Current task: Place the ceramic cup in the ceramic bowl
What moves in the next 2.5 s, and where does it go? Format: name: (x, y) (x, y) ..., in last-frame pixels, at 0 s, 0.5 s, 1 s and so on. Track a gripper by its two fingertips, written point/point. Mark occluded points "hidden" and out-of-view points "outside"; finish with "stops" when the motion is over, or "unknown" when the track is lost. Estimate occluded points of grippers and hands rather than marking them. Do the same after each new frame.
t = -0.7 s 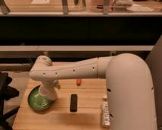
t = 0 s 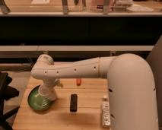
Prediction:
white ceramic cup: (48, 93) (47, 93) (47, 92) (46, 92) (46, 92) (42, 92)
robot's right gripper: (64, 87)/(51, 93) (65, 85)/(51, 92) (67, 84)/(50, 91) (67, 83)/(50, 91) stops

